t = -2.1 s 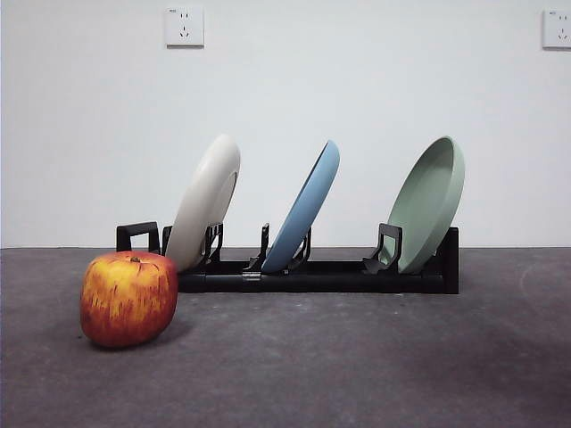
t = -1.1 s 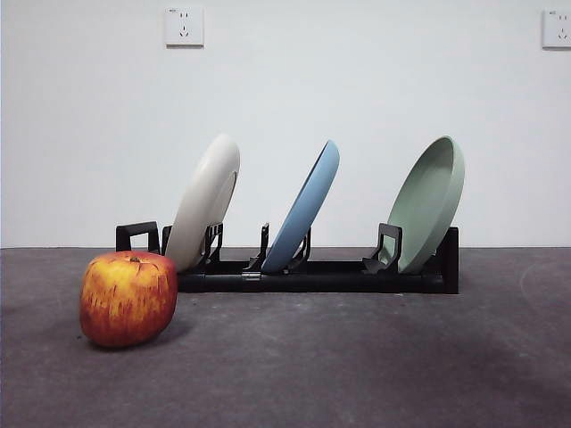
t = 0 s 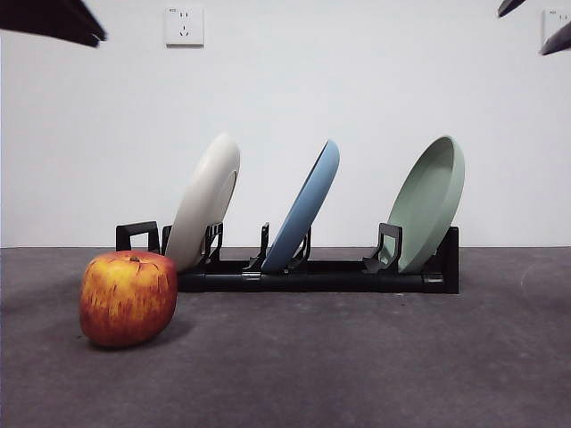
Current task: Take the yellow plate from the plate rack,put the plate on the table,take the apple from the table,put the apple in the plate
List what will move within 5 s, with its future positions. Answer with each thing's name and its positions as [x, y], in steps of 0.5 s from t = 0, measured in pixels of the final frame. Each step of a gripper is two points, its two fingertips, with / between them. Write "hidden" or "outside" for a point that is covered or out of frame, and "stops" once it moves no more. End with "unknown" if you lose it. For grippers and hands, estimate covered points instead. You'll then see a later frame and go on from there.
white plate: [203, 203] [203, 203] [203, 203] [202, 200] [221, 102] [317, 92] [367, 248] [364, 318] [376, 329] stops
left gripper: [105, 38]/[97, 46] [193, 56]/[165, 84] [227, 133]/[193, 151] [232, 146]/[217, 148] [257, 35]/[246, 33] [380, 33]/[369, 29] [448, 237]/[435, 226] [442, 349]/[429, 332] [464, 362]/[430, 334] [480, 328]/[416, 294] outside
right gripper: [499, 16]/[541, 53] [493, 21]/[535, 60] [493, 21]/[536, 60] [494, 22]/[536, 60] [489, 10]/[531, 46] outside outside outside outside outside outside

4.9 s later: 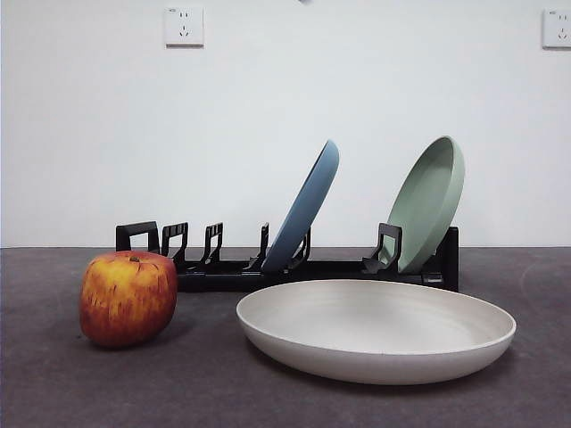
red and yellow apple: [128, 299] [128, 299] [128, 299] [128, 299] [142, 235] [273, 72] [393, 171] [393, 299] [395, 298] [401, 298] [401, 298]
right gripper: outside outside [135, 51]/[231, 106] [85, 242]/[192, 239] [87, 251]/[180, 234] [223, 81]/[304, 87] [346, 190]/[428, 178] [345, 319]/[430, 301] [343, 319]/[432, 301] [335, 280]/[432, 270] [320, 148]/[397, 166]

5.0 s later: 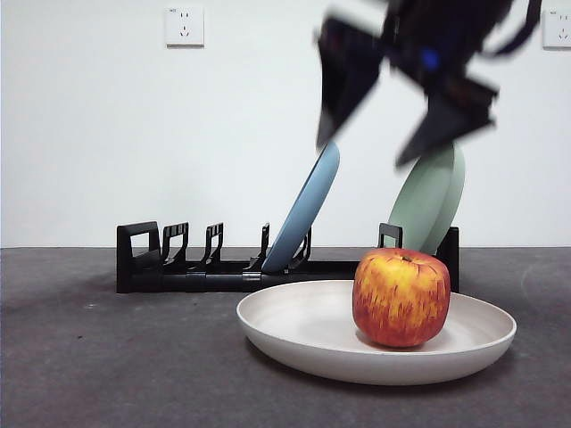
left gripper: outside outside outside [94, 44]/[90, 53] [89, 115]/[84, 126] [87, 115]/[80, 126] outside outside outside outside outside
right gripper: [320, 148]/[397, 166] outside outside [473, 85]/[478, 93] [489, 156]/[493, 166] [489, 155]/[493, 165] [488, 155]/[493, 165] [489, 155]/[493, 165] [489, 155]/[494, 165] [490, 155]/[494, 165] outside

